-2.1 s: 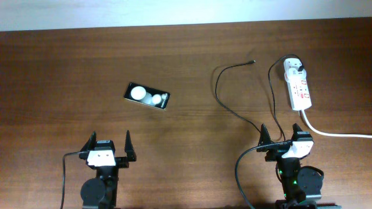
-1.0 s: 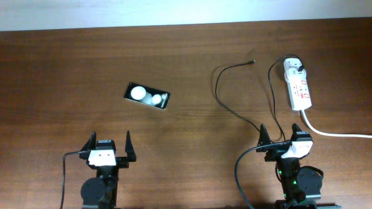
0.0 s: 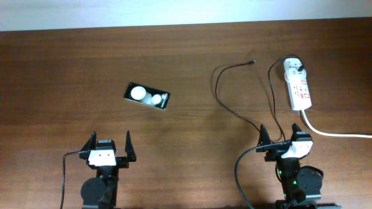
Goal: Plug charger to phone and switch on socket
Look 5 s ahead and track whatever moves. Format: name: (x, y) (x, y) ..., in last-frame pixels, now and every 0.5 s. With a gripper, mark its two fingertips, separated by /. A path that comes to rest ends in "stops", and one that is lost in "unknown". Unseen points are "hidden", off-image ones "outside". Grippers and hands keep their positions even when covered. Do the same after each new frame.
robot's left gripper: (95, 133)/(127, 132) (95, 133)/(127, 132) (95, 133)/(127, 132) (95, 133)/(127, 132) (96, 134)/(127, 133) (95, 132)/(127, 132) (113, 122)/(142, 127) (112, 128)/(141, 132) (132, 130)/(156, 134) (112, 107)/(142, 99) (115, 111)/(144, 103)

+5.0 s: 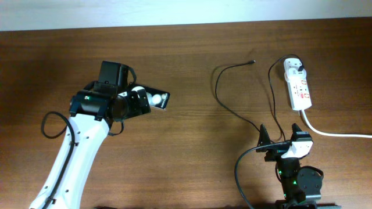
black Galaxy phone: (147, 96) (147, 96) (147, 96) (147, 96) (147, 96) (147, 96) (148, 95) (150, 94) (148, 95) (148, 96) (145, 84)
robot's left gripper: (115, 111)/(144, 103) (122, 120)/(147, 107) (135, 114)/(153, 96) (136, 117)/(154, 99) (136, 116)/(154, 99) (138, 117)/(155, 98) (143, 100)/(156, 80) (143, 103)/(158, 90) (138, 102)/(159, 92) (140, 101)/(155, 91) (134, 96)/(150, 87)

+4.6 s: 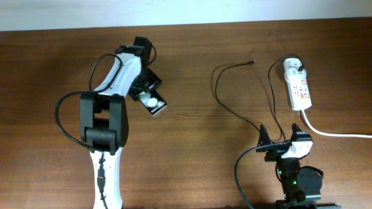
black Galaxy phone: (148, 96) (144, 79) (146, 98) (152, 134) (162, 143) (169, 127) (171, 125) (171, 125) (172, 124) (169, 126) (169, 129)
robot's left gripper: (140, 101)/(155, 91) (134, 87)/(151, 79) (115, 89)/(139, 81) (141, 146)/(157, 134) (152, 146)/(167, 131) (164, 129)/(172, 111) (167, 130)/(174, 112) (168, 131)/(175, 112) (154, 131)/(165, 109) (143, 146)/(146, 121) (161, 134)/(162, 122)
robot's right gripper: (263, 125)/(292, 125) (263, 125)/(292, 125) (263, 125)/(292, 125) (263, 125)/(292, 125) (263, 125)/(292, 125) (235, 145)/(240, 141) (183, 127)/(195, 127) (176, 127)/(180, 126) (176, 124)/(176, 124) (178, 128)/(178, 128) (174, 131)/(174, 131)

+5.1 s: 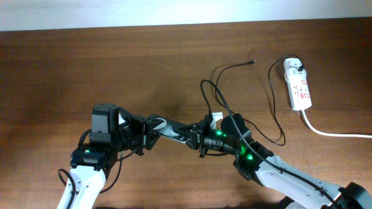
black Galaxy phone: (169, 129) (171, 131) (174, 133) (176, 135) (177, 136) (176, 136) (174, 137) stops
black charger cable: (257, 100) (257, 100) (257, 100) (257, 100) (257, 100) (257, 100) (257, 100) (259, 105) (263, 116) (263, 124) (262, 122)
robot's left gripper: (161, 132)/(162, 121) (167, 125)/(167, 124) (156, 116)/(156, 116) (175, 134)/(176, 134) (175, 134)/(175, 133) (174, 135)/(174, 135) (172, 135)/(172, 134) stops
robot's right gripper: (174, 130)/(174, 131) (176, 128)/(176, 128) (202, 148)/(214, 161) (230, 138)/(248, 147) (235, 123)/(259, 132) (226, 144)/(251, 155) (212, 89)/(228, 93) (214, 91)/(215, 91) (225, 139)/(225, 139) (206, 151)/(226, 149) (215, 113)/(240, 118)

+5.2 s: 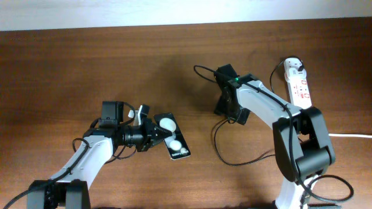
black Galaxy phone: (173, 136) (173, 134) (174, 122) (177, 101) (177, 102) (176, 102) (174, 101) (179, 105) (196, 89) (194, 106) (191, 115)
black charger cable: (262, 122) (262, 122) (260, 127) (252, 135) (251, 135) (250, 135) (249, 134) (249, 135) (259, 126) (254, 131) (251, 135)
robot's left gripper: (170, 134)/(170, 134) (170, 134)/(170, 134) (174, 107)/(174, 107) (175, 101)/(175, 101) (175, 102)/(175, 102) (175, 102)/(175, 102) (175, 102)/(175, 102) (174, 101)/(174, 101) (193, 90)/(193, 90) (192, 104)/(192, 104) (188, 116)/(188, 116)
robot's right gripper: (222, 113)/(239, 119) (227, 113)/(227, 113) (216, 136)/(216, 136) (195, 146)/(195, 146) (192, 145)/(192, 145) (190, 148)/(190, 148) (190, 145)/(190, 145) (185, 139)/(187, 138) (255, 157)/(288, 146) (257, 160)/(290, 150) (257, 160)/(290, 150)

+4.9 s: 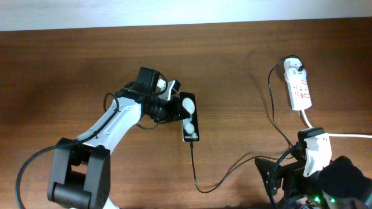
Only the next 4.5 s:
black Galaxy phone: (189, 117) (197, 111) (202, 106) stops
robot's left gripper: (189, 115)/(189, 115) (198, 103)/(198, 103) (201, 105)/(201, 105) (199, 106)/(211, 102) (191, 103)/(210, 99) (168, 101)/(191, 98) (155, 106)/(180, 104) (149, 95)/(176, 93) (105, 95)/(142, 89) (34, 72)/(77, 51)

